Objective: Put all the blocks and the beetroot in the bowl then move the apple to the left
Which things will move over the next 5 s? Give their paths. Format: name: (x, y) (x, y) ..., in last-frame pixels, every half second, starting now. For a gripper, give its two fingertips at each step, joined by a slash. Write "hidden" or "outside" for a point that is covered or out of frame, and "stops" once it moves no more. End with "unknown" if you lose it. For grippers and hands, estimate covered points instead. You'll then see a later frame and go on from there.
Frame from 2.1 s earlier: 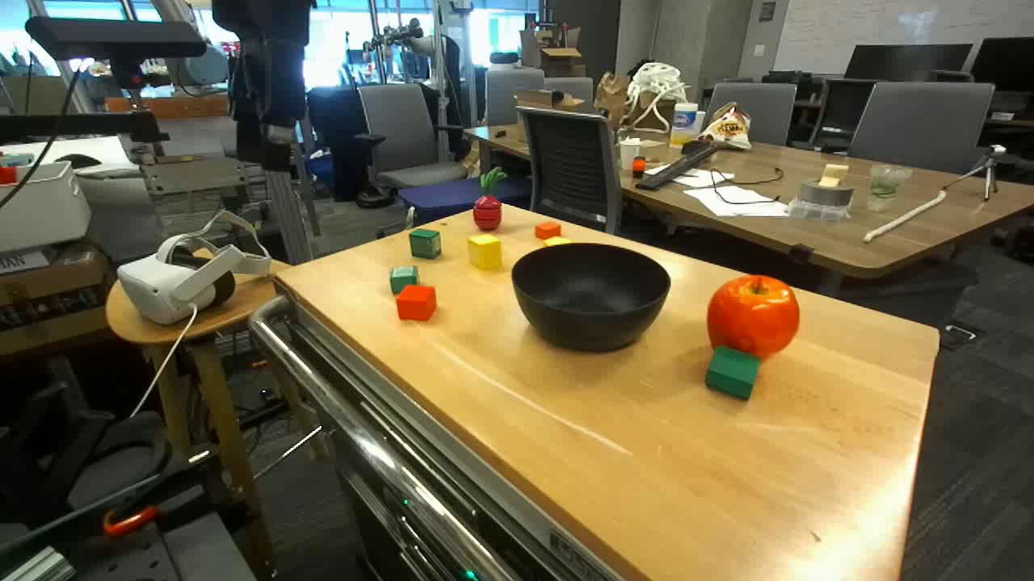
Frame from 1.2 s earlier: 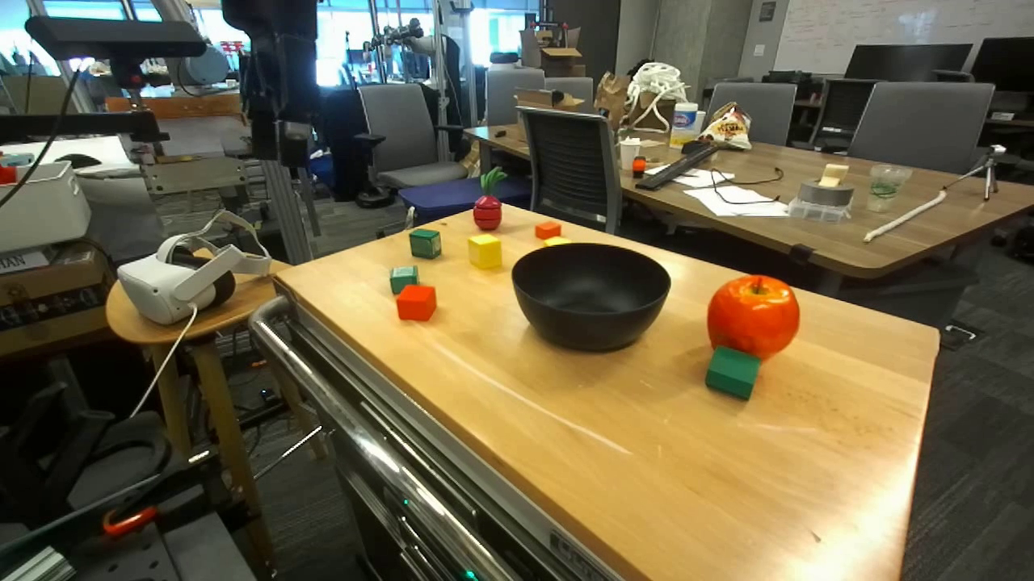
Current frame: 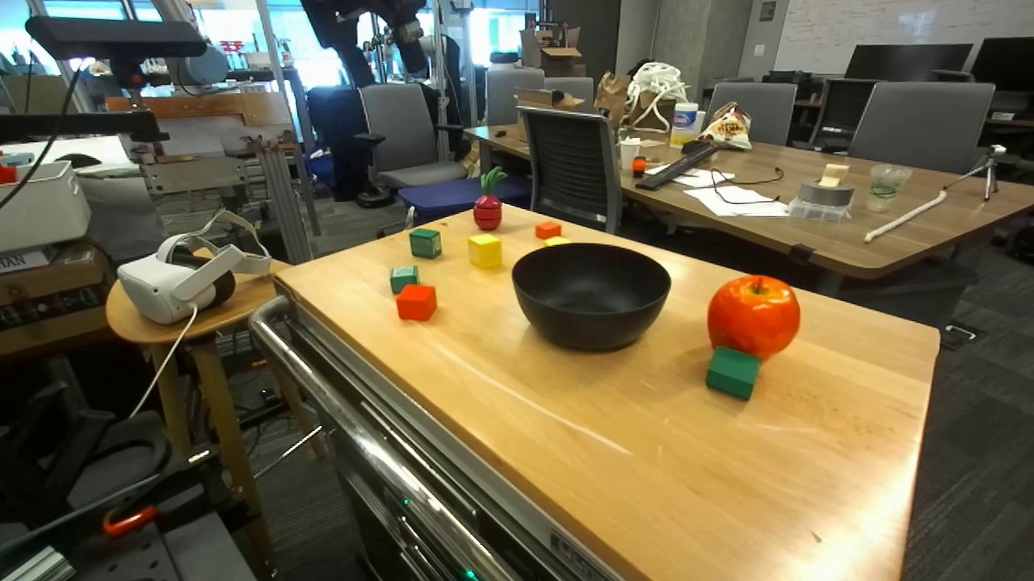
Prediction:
yellow cube: (485, 252) (485, 252) (485, 252) (485, 252) (485, 252) (485, 252) (485, 252) (487, 243) (491, 225) (550, 191) (558, 268)
gripper: (419, 70)/(371, 86) (431, 78)/(385, 81) (447, 80)/(396, 81) (515, 113)/(468, 104) (543, 139)/(509, 129) (524, 178)/(493, 164) (501, 237)/(475, 217) (490, 258)/(471, 243) (487, 243)/(476, 235) (551, 183)/(541, 176) (556, 280)/(549, 269)

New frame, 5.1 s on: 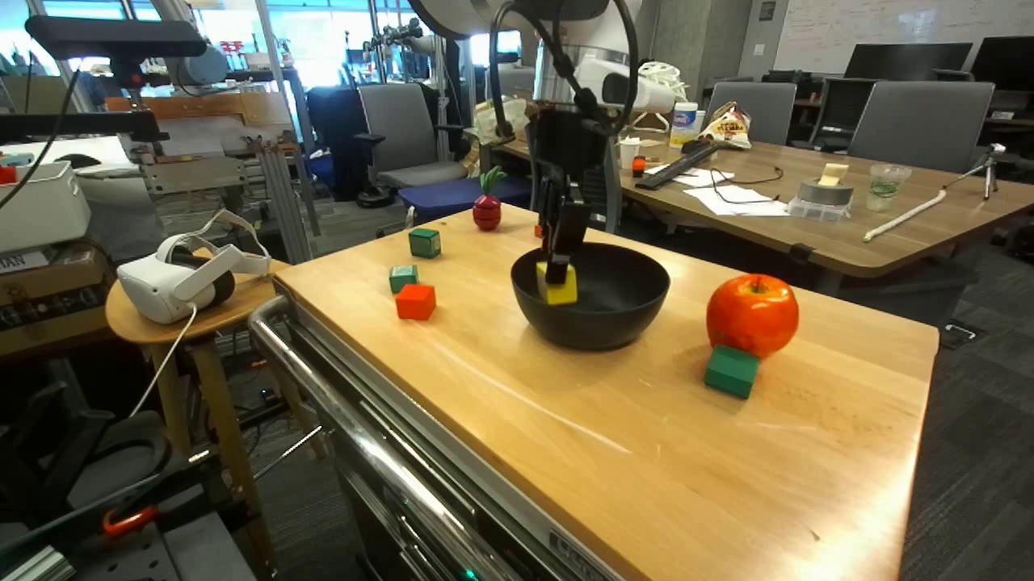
yellow cube: (557, 282) (588, 300) (588, 300) (588, 300) (588, 300) (588, 300) (588, 300) (588, 300) (588, 300) (593, 298) (598, 295)
yellow block: hidden (557, 250) (557, 250) (557, 250) (557, 250) (559, 249) (562, 247) (565, 234) (568, 221) (555, 273) (568, 305)
gripper: (556, 285)/(549, 272) (584, 201)/(565, 182) (534, 177)/(512, 153) (554, 207)/(530, 189) (561, 230)/(542, 210) (565, 256)/(553, 236) (566, 258)/(560, 247) (614, 180)/(605, 171) (583, 213)/(582, 198) (561, 251)/(562, 231) (580, 177)/(568, 149)

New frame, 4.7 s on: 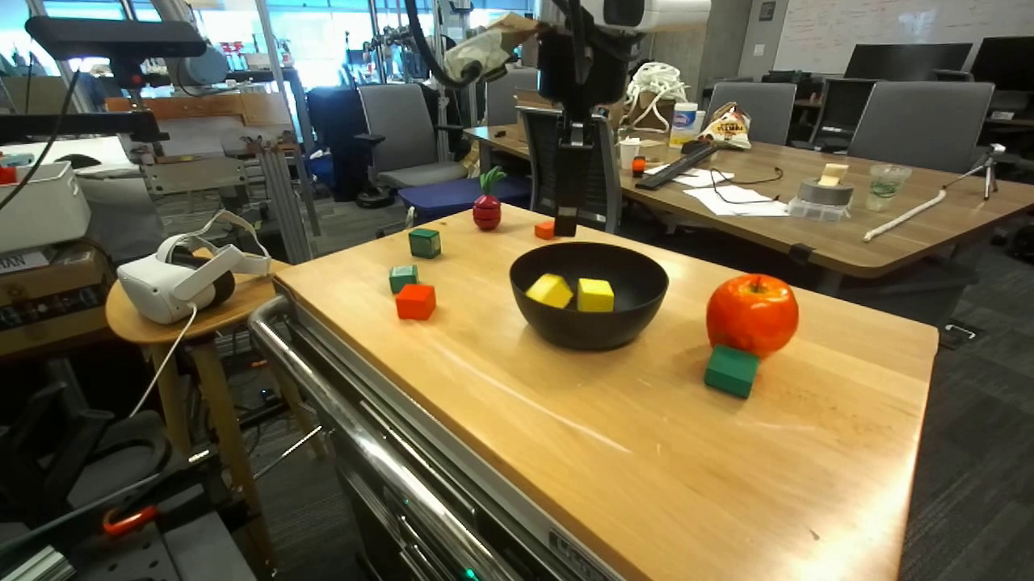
yellow block: (549, 294) (575, 310) stops
gripper: (565, 237)/(565, 213) (582, 149)/(565, 124) (564, 154)/(543, 129) (525, 86)/(488, 73) (524, 90)/(486, 77) (562, 134)/(513, 127) (625, 207)/(576, 197) (652, 238)/(602, 226) (640, 254)/(593, 241) (627, 273)/(593, 262) (617, 245)/(592, 238)

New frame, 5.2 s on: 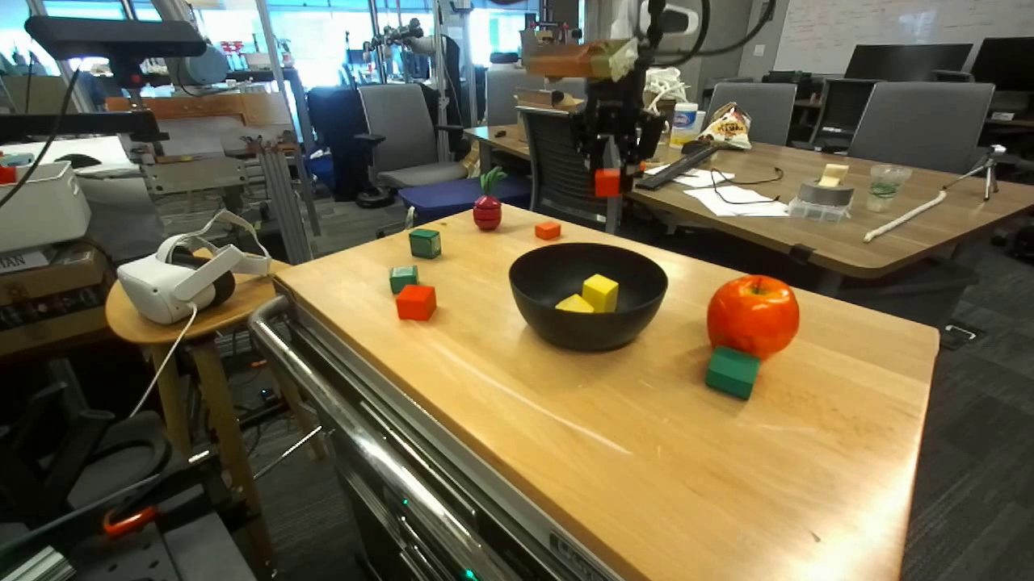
red-orange cube: (609, 182) (582, 166) (573, 201) (568, 249) (564, 290) stops
flat orange block: (548, 231) (548, 231) (548, 231) (548, 231) (548, 231) (548, 231) (548, 231) (548, 231) (548, 231) (551, 222) (560, 205)
gripper: (626, 194)/(599, 189) (609, 159)/(584, 153) (610, 249)/(599, 232) (604, 273)/(594, 247) (594, 130)/(565, 103) (543, 125)/(511, 100) (551, 141)/(516, 118) (575, 210)/(534, 190) (583, 228)/(539, 213) (570, 231)/(531, 220) (563, 236)/(547, 231)

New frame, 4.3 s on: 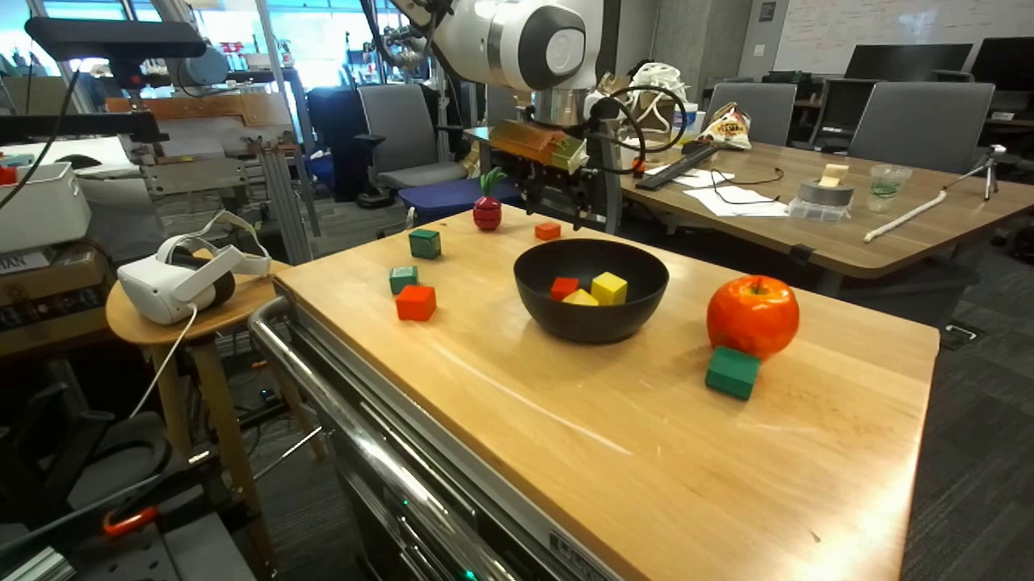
flat orange block: (548, 231) (556, 213) (564, 195) (571, 188) (576, 225) (581, 262) (582, 282) stops
gripper: (576, 230)/(532, 216) (566, 237)/(541, 229) (564, 231)/(549, 225) (578, 182)/(567, 174) (545, 232)/(542, 219) (578, 228)/(578, 211) (561, 201)/(553, 163) (417, 95)/(402, 64) (435, 98)/(410, 78) (425, 92)/(388, 96) (448, 109)/(402, 118)

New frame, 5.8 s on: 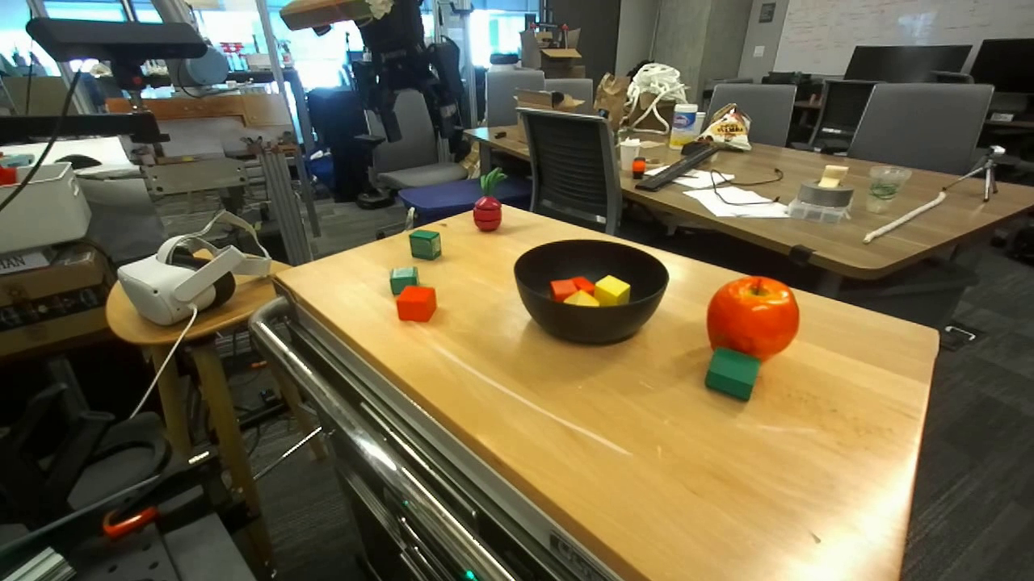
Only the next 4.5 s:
green block: (425, 244) (425, 244) (425, 244) (426, 244) (439, 240) (498, 185) (565, 239) (559, 299) stops
gripper: (447, 137)/(398, 142) (449, 180)/(400, 178) (455, 233)/(410, 225) (453, 248)/(412, 240) (447, 250)/(426, 246) (514, 193)/(491, 190) (585, 250)/(556, 243) (613, 226)/(548, 207) (516, 58)/(451, 62) (493, 63)/(432, 63)

